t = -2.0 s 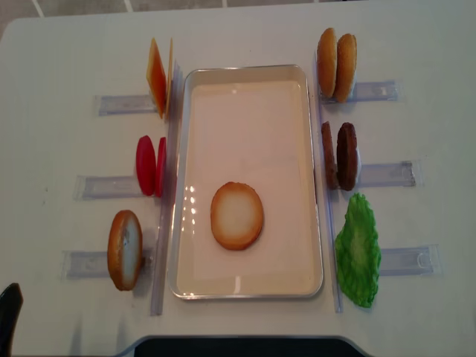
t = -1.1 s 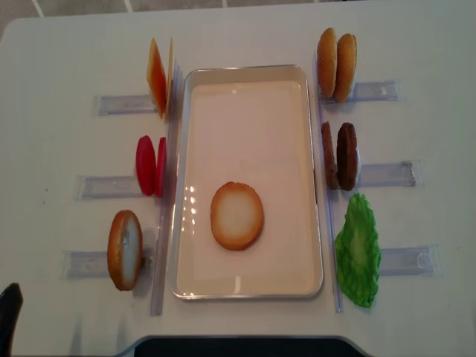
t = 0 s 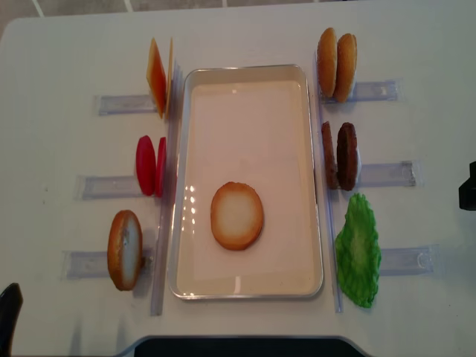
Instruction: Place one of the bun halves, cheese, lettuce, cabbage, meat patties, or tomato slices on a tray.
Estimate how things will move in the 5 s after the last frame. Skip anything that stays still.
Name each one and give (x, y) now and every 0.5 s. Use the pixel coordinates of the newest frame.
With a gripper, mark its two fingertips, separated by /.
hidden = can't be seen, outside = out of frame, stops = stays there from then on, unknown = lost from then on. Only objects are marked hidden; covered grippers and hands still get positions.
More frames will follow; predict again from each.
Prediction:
green lettuce leaf: (362, 246) (362, 246) (362, 246) (362, 246) (362, 246) (362, 245) (362, 237) (362, 229) (332, 197) (272, 169) (227, 184)
right gripper: outside outside (376, 226)/(416, 227) (357, 234)/(397, 233) (352, 236)/(390, 234) (353, 233)/(383, 232) (360, 223)/(379, 223) (368, 214)/(375, 214) (340, 179)/(346, 179) (282, 152)/(288, 153) (232, 168)/(237, 169)

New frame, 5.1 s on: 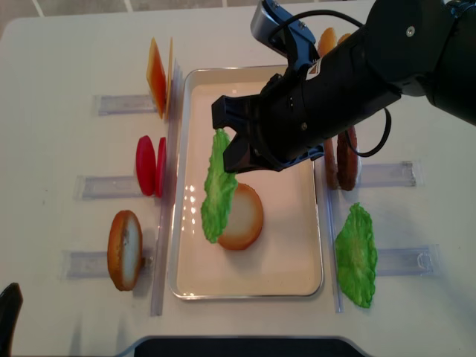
green lettuce leaf: (219, 186) (211, 188) (212, 195) (215, 201) (221, 203) (225, 206) (228, 206) (231, 207) (234, 207) (237, 208) (239, 208)
right gripper: (224, 170)/(229, 172) (213, 173)/(218, 174) (212, 181)/(217, 182) (214, 186)/(220, 187) (226, 186)/(231, 187) (235, 189)/(240, 189) (240, 189)/(245, 189) (243, 190)/(250, 189) (249, 188)/(262, 186) (257, 182)/(281, 177) (267, 170)/(301, 163)

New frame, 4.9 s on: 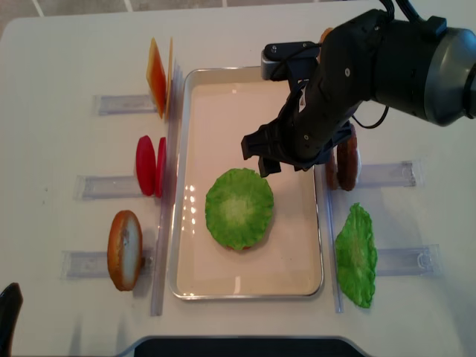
right gripper: (263, 177)/(296, 170) (279, 150)/(317, 142) (292, 106)/(331, 96) (362, 74)/(402, 70) (433, 43)/(474, 45) (447, 71)/(475, 72) (475, 164)/(475, 166) outside outside outside outside

